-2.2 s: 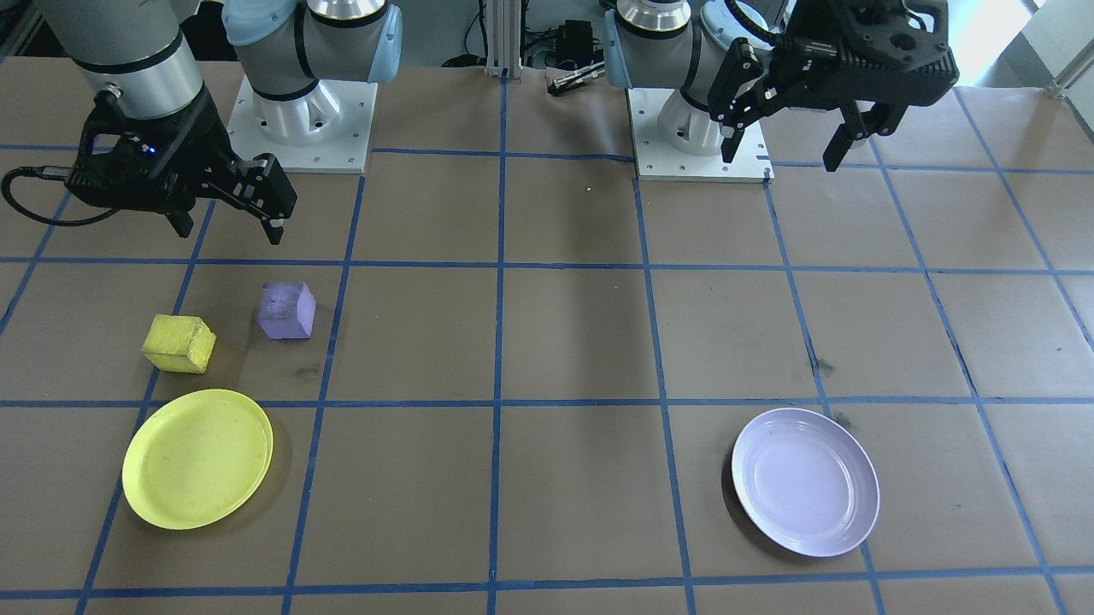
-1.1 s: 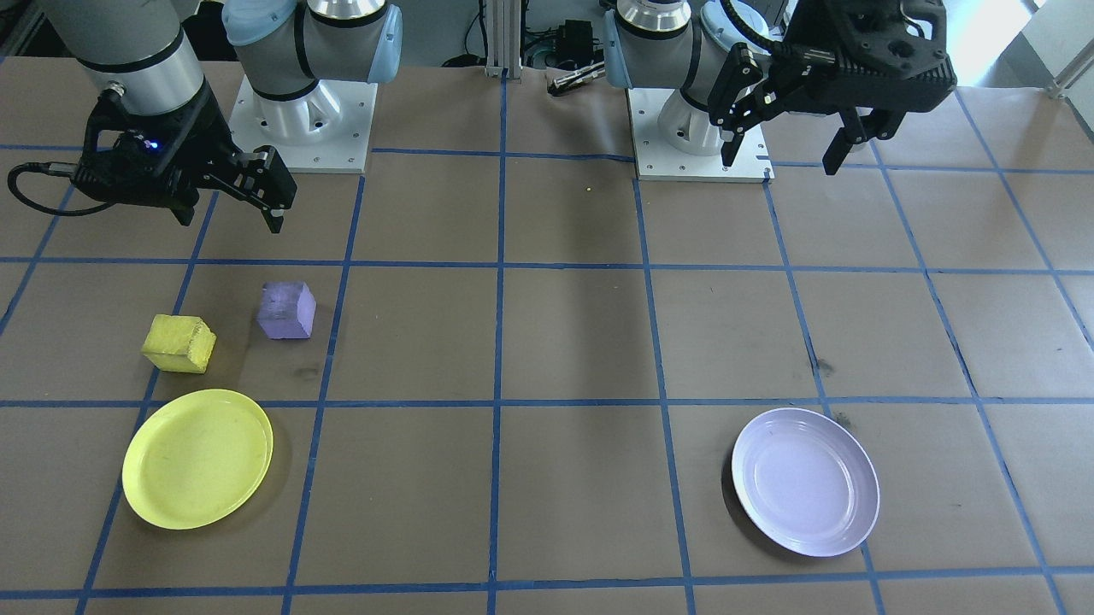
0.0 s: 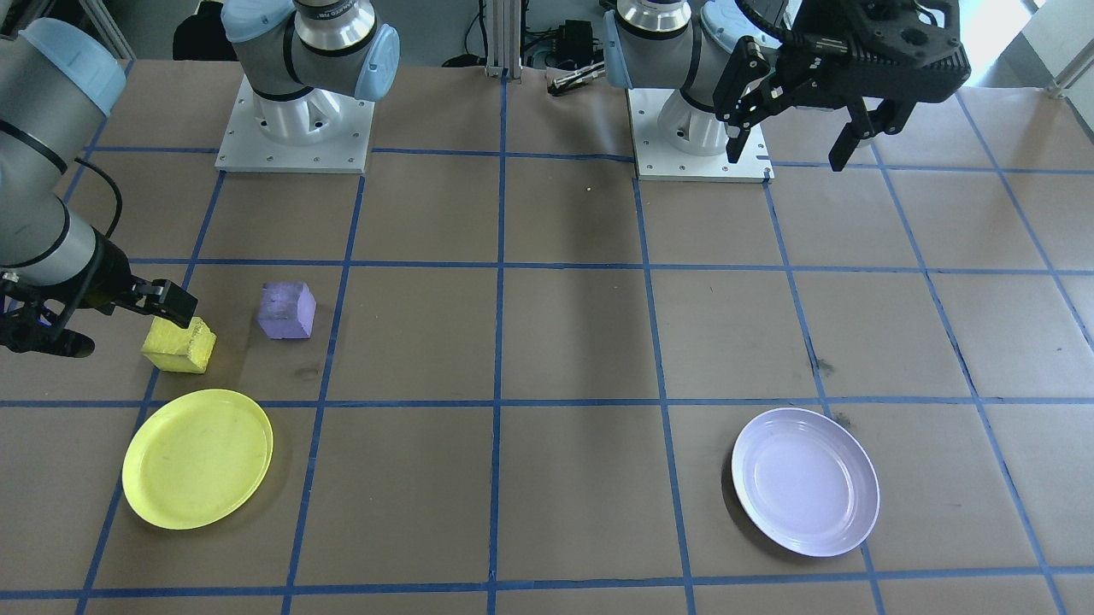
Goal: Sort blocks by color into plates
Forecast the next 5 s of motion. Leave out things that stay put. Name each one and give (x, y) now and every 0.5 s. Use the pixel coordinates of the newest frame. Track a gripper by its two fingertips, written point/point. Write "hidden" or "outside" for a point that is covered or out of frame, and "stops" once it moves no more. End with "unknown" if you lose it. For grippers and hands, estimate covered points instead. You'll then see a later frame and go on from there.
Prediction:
yellow block: (180, 343) (180, 343) (180, 343) (174, 346) (157, 353) (140, 361) (146, 389) (166, 429) (179, 452) stops
robot's right gripper: (189, 324)/(119, 311) (200, 339)/(133, 329) (205, 347)/(141, 338) (194, 347)/(181, 345) (187, 347)/(187, 347) (151, 347)/(151, 347) (146, 397)/(146, 397) (194, 436)/(144, 440) (219, 440)/(147, 446) (219, 401)/(145, 407) (282, 320)/(217, 325)

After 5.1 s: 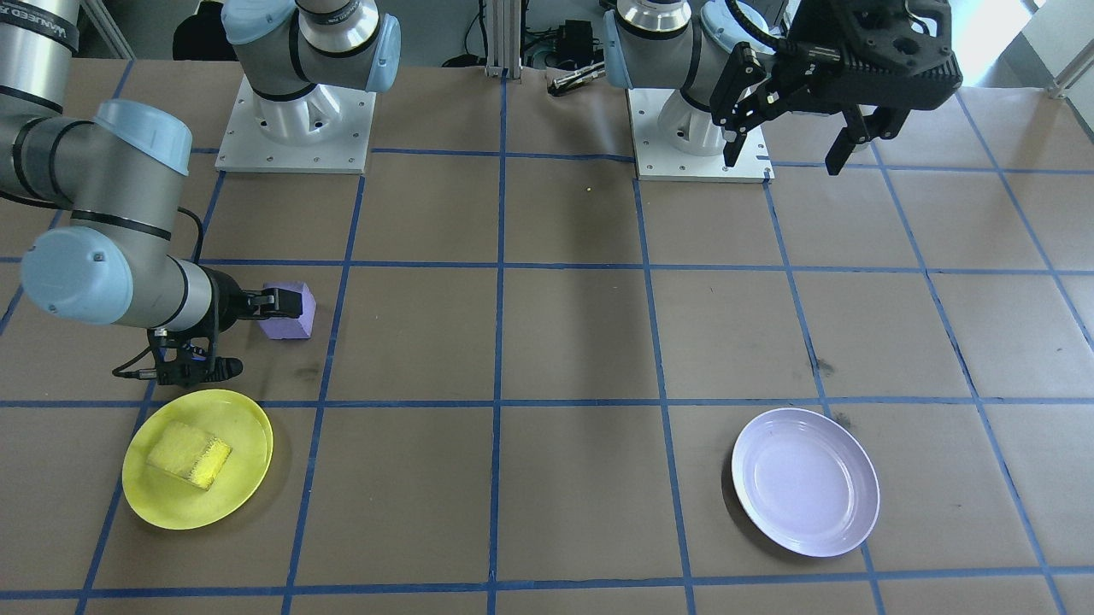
purple block: (287, 309) (287, 309) (287, 309) (289, 309) (292, 309) (306, 311) (323, 314) (339, 316) (453, 323) (575, 330) (580, 332)
robot's right gripper: (295, 311)/(232, 316) (309, 304)/(249, 309) (316, 306)/(257, 310) (308, 300)/(286, 301) (297, 300)/(297, 300) (273, 310)/(273, 310) (280, 316)/(280, 316) (401, 297)/(401, 297) (533, 301)/(533, 301) (606, 316)/(554, 320) (615, 312)/(553, 316)

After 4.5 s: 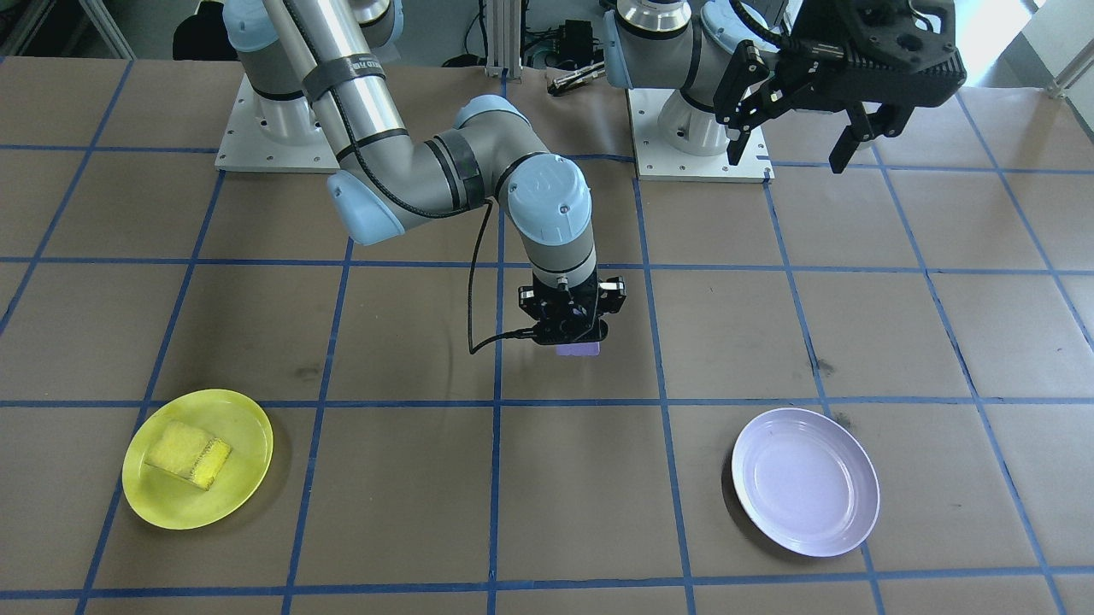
robot's left gripper: (829, 166)/(734, 160) (830, 167)/(734, 161) (830, 170)/(734, 164) (823, 212)/(730, 207) (757, 260)/(672, 259) (697, 308)/(626, 305) (644, 333)/(579, 326) (620, 336)/(558, 328) (619, 336)/(558, 328) (615, 332)/(557, 328) (585, 336)/(581, 336)
robot's right gripper: (607, 316)/(553, 320) (615, 312)/(554, 316) (585, 307)/(520, 306) (432, 323)/(356, 321) (312, 280)/(225, 278) (268, 208)/(173, 210) (272, 228)/(177, 230) (277, 234)/(184, 237) (281, 222)/(187, 224) stops

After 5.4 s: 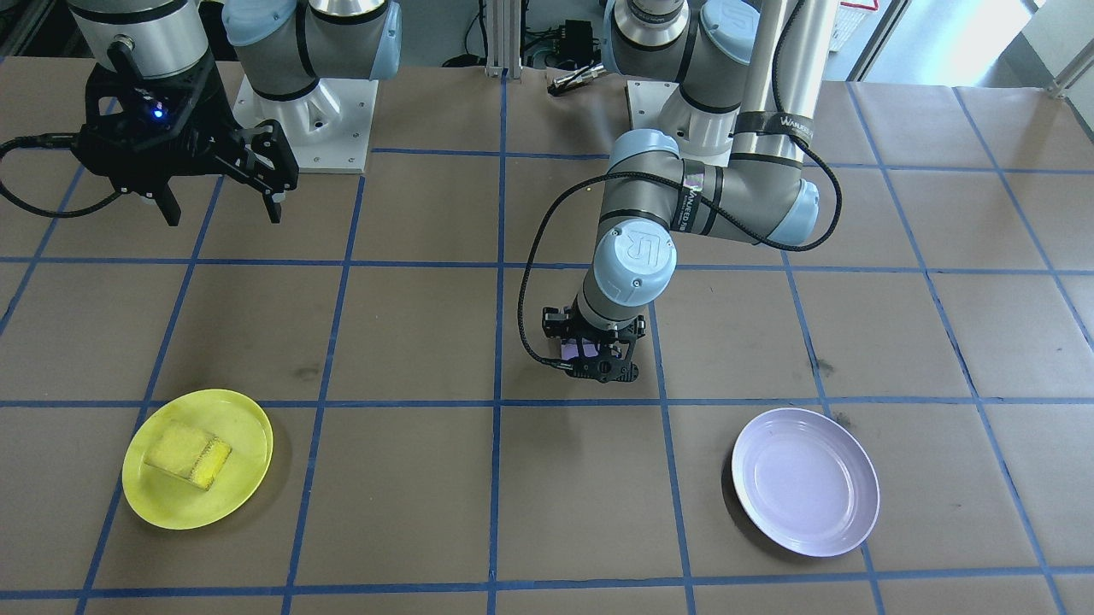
purple block: (581, 338) (643, 353) (705, 369) (757, 411) (809, 452) (816, 464) (816, 469) stops
robot's left gripper: (583, 341)/(583, 341) (607, 351)/(607, 351) (699, 372)/(699, 372) (795, 433)/(795, 433) (812, 467)/(812, 467) (841, 472)/(778, 469) (874, 476)/(810, 475) (896, 449)/(826, 451) (861, 352)/(780, 355) (858, 258)/(768, 261) (870, 237)/(777, 240)
robot's right gripper: (276, 220)/(182, 222) (276, 220)/(182, 225) (277, 222)/(182, 226) (276, 224)/(181, 228) (276, 224)/(181, 228) (276, 225)/(182, 229) (274, 220)/(180, 224) (291, 216)/(198, 223) (306, 219)/(217, 224) stops

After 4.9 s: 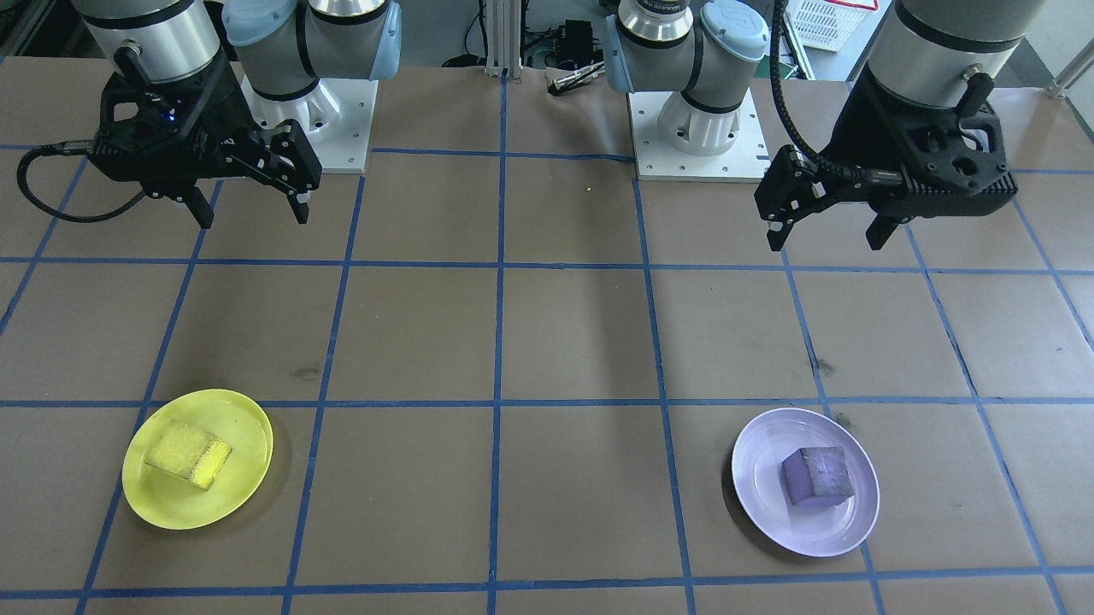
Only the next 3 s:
robot's left gripper: (866, 242)/(775, 244) (882, 215)/(786, 218) (858, 240)/(769, 242) stops

